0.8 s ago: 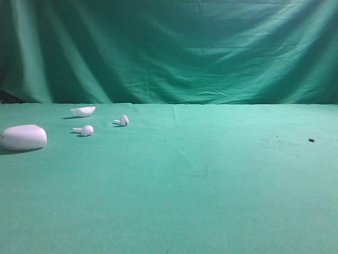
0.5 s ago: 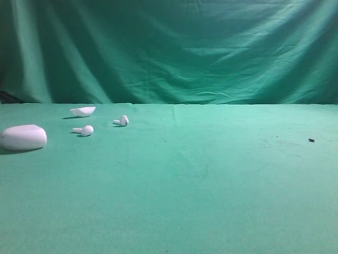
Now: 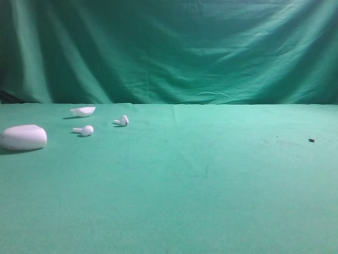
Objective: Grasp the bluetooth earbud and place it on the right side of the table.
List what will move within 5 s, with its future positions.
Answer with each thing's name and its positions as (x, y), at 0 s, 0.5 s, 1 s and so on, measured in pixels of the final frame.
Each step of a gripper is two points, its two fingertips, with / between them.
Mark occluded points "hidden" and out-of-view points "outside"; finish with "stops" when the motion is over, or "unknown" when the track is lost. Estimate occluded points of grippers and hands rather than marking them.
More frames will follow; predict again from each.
white bluetooth earbud: (122, 121) (122, 121) (122, 121) (122, 121) (122, 121) (122, 121) (122, 121) (122, 121) (136, 99) (172, 46) (258, 22)
black robot gripper: outside outside outside outside outside outside (108, 112)/(139, 109) (114, 120)/(132, 118) (131, 103)/(142, 101) (166, 48)/(178, 46) (251, 25)/(265, 22)

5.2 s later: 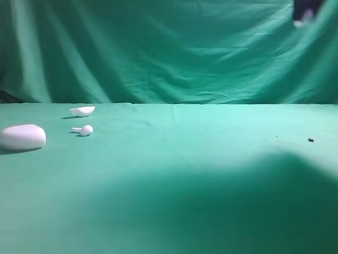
white bluetooth earbud: (304, 20) hidden hidden (336, 133) stops
black robot gripper: (296, 23)/(311, 19) outside outside (322, 132)/(337, 130) (316, 95)/(337, 93) outside outside outside outside outside outside

